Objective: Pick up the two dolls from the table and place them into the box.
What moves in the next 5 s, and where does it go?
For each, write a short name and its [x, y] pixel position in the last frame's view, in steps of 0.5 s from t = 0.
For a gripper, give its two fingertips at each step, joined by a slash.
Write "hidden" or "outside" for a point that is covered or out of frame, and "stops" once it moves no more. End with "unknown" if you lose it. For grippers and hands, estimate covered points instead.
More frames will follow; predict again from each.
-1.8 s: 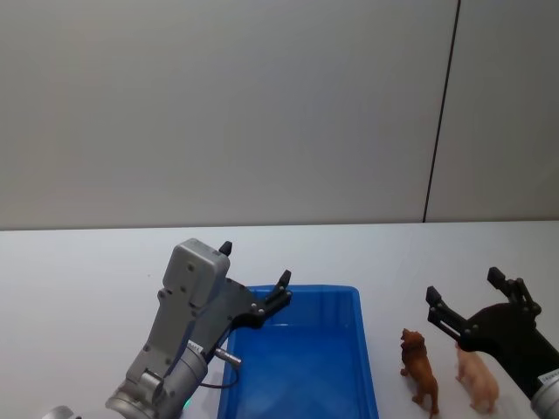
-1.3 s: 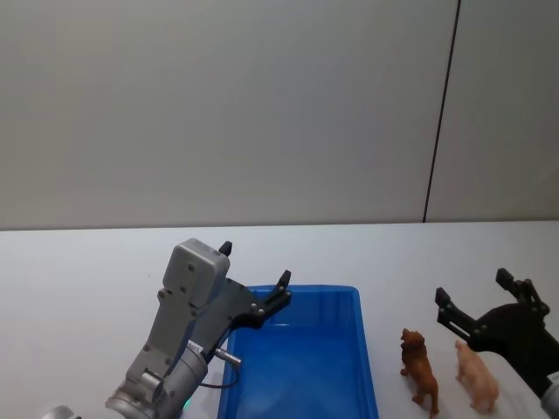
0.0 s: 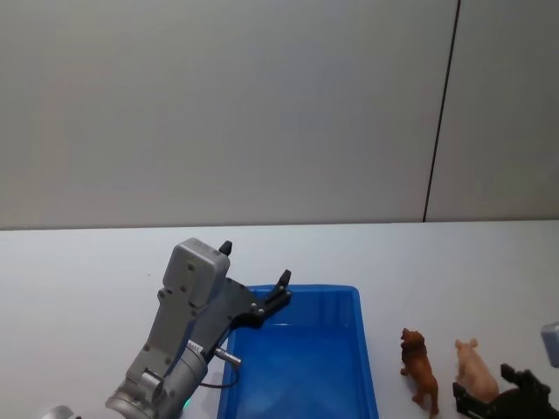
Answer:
pink toy pig: [477, 376] [476, 373] [463, 338] [406, 305] [324, 338] [266, 386] stops
brown toy lion: [419, 368] [419, 368] [419, 368] [419, 368] [419, 368] [419, 368] [419, 368] [419, 368] [419, 368] [419, 366] [401, 361]
right gripper: [456, 384]/[504, 366] [462, 384]/[500, 379] [451, 352]/[488, 350] [396, 323]/[431, 316] [324, 319]/[350, 296] [294, 332]/[335, 295] [345, 325]/[392, 292] [378, 349]/[427, 321] [397, 373]/[443, 351] [404, 385]/[438, 373] [398, 373]/[426, 366]

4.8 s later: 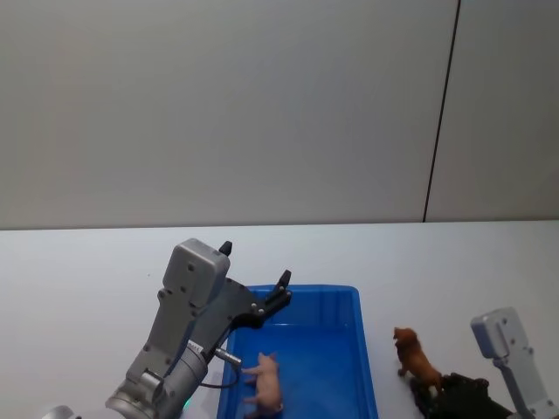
brown toy lion: [418, 362] [375, 358] [333, 355] [290, 351] [292, 361] [294, 371] [295, 379] stops
left gripper: [229, 243]/[288, 271] [229, 243]/[288, 271] [229, 243]/[288, 271] [229, 243]/[288, 271] [223, 245]/[282, 274] [216, 248]/[276, 276] [204, 259]/[263, 286] [165, 305]/[226, 327] [135, 347]/[197, 365] [139, 368]/[198, 386] [147, 374]/[195, 388]
right gripper: [413, 381]/[441, 377] [375, 361]/[403, 350] [336, 340]/[365, 324] [298, 320]/[328, 297] [333, 321]/[370, 296] [369, 322]/[412, 296] [399, 323]/[447, 296] [404, 323]/[453, 296] [409, 323]/[458, 296] stops

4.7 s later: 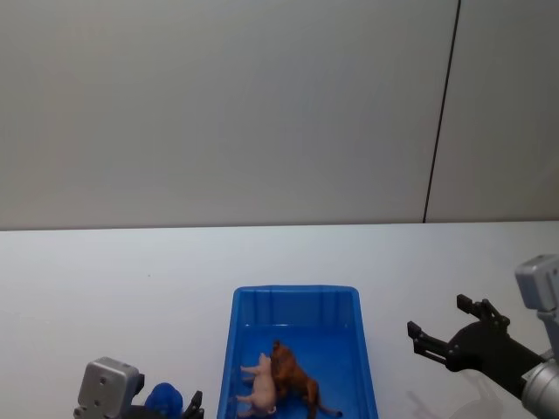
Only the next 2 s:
brown toy lion: [295, 379] [295, 379] [295, 379] [300, 380] [307, 381]
round blue toy: [164, 402] [164, 396] [177, 367] [220, 343] [255, 363]
left gripper: [141, 375]/[199, 392] [151, 373]/[192, 385] [171, 347]/[200, 357] [218, 292]/[251, 308] [259, 264]/[302, 291]

